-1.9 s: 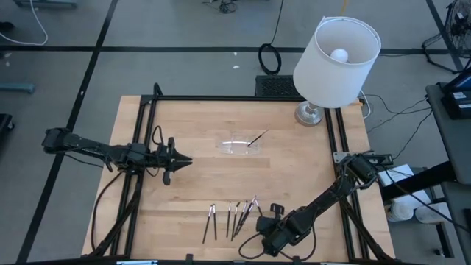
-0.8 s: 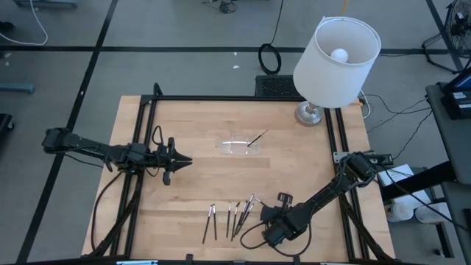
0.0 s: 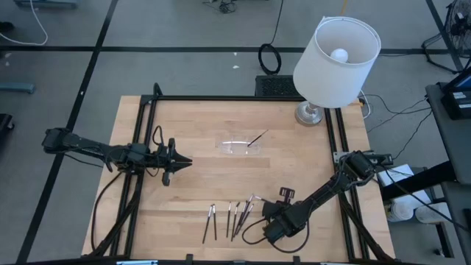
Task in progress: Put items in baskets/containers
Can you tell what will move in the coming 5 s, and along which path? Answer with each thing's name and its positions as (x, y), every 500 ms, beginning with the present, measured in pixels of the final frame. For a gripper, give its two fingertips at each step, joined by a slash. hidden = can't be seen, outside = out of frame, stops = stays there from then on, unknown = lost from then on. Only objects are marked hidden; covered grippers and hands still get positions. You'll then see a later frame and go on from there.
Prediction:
thin black paintbrush: (269, 203) (266, 200) (264, 198) (262, 195) (255, 198) (252, 201) (252, 201) (256, 201) (259, 195) (260, 190) (259, 181)
robot's right gripper: (282, 202)/(282, 202) (269, 215)/(269, 215) (270, 209)/(272, 205) (270, 205)/(273, 197) (278, 205)/(280, 199) (279, 205)/(280, 200) (278, 204)/(278, 203) (274, 200)/(274, 200) (270, 199)/(270, 199) (273, 196)/(273, 196) (267, 184)/(267, 184)

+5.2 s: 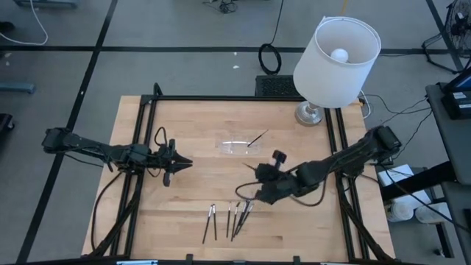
thin black paintbrush: (255, 170) (235, 144) (240, 130) (238, 132) (239, 136) (238, 137) (238, 139) stops
robot's left gripper: (193, 162)/(192, 165) (193, 162)/(192, 165) (193, 161)/(193, 164) (193, 160)/(193, 163) (193, 159)/(193, 162) (193, 158)/(193, 161) (193, 158)/(193, 161) (193, 158)/(193, 162) (193, 156)/(193, 159) (189, 143)/(190, 146) (185, 137)/(186, 140)
robot's right gripper: (255, 170)/(255, 170) (235, 142)/(235, 142) (238, 127)/(238, 127) (236, 129)/(236, 129) (238, 135)/(238, 135) (237, 135)/(237, 135) (237, 135)/(237, 134) (233, 137)/(233, 137) (250, 170)/(250, 170) (251, 167)/(251, 167) (241, 155)/(241, 155)

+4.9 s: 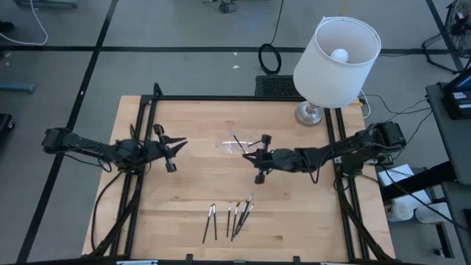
robot's left gripper: (186, 138)/(187, 141) (193, 153)/(193, 156) (196, 149)/(197, 152) (197, 152)/(198, 155) (196, 148)/(197, 151) (196, 147)/(197, 149) (197, 149)/(198, 152) stops
robot's right gripper: (242, 155)/(242, 155) (247, 172)/(247, 172) (246, 182)/(246, 182) (246, 183)/(246, 183) (247, 189)/(247, 189) (230, 195)/(230, 195) (232, 202)/(231, 200) (240, 205)/(235, 197) (238, 208)/(234, 202) stops

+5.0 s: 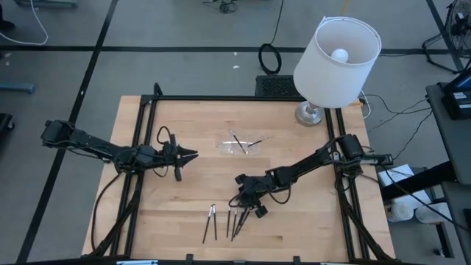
dark-tipped paintbrush: (235, 222) (232, 221) (224, 217) (222, 202) (228, 174) (234, 146) (235, 139) (235, 138) (235, 136) (234, 138) (232, 140)
slim black paintbrush: (228, 219) (227, 219) (222, 217) (218, 215) stops
robot's right gripper: (238, 207)/(235, 201) (238, 206)/(236, 204) (234, 203)/(234, 203) (229, 199)/(229, 199) (230, 188)/(230, 188) (251, 143)/(251, 143) (250, 121)/(250, 121) (248, 125)/(248, 125) (247, 128)/(247, 128) (242, 137)/(242, 137) (239, 133)/(239, 133)

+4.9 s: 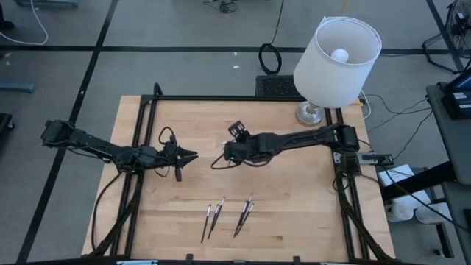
robot's right gripper: (241, 135)/(241, 135) (232, 133)/(232, 133) (233, 134)/(233, 134) (235, 134)/(233, 127) (246, 132)/(246, 123) (249, 157)/(249, 156) (260, 162)/(260, 162) (260, 161)/(260, 161) (259, 159)/(259, 159) stops

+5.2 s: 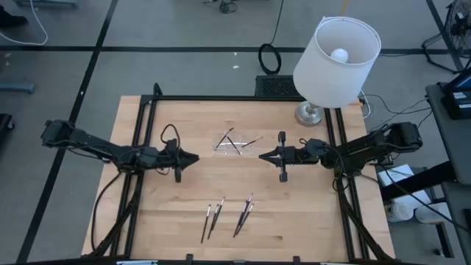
white-tipped paintbrush: (213, 222) (213, 222) (213, 222) (213, 222) (213, 222) (213, 222) (213, 222) (213, 222) (213, 222) (208, 218) (188, 207)
white-tipped paintbrush: (206, 224) (206, 224) (206, 224) (206, 224) (206, 224) (206, 224) (206, 224) (206, 224) (206, 224) (200, 219) (175, 195)
robot's left gripper: (199, 156)/(199, 159) (211, 167)/(212, 169) (222, 177)/(224, 178) (220, 196)/(222, 198) (225, 194)/(228, 198) (219, 191)/(225, 197) (221, 193)/(227, 198) (220, 195)/(226, 201) (220, 196)/(225, 202) (222, 199)/(224, 201) (223, 200)/(223, 200)
robot's right gripper: (259, 156)/(259, 156) (259, 155)/(259, 155) (261, 156)/(261, 156) (267, 163)/(267, 163) (268, 172)/(268, 172) stops

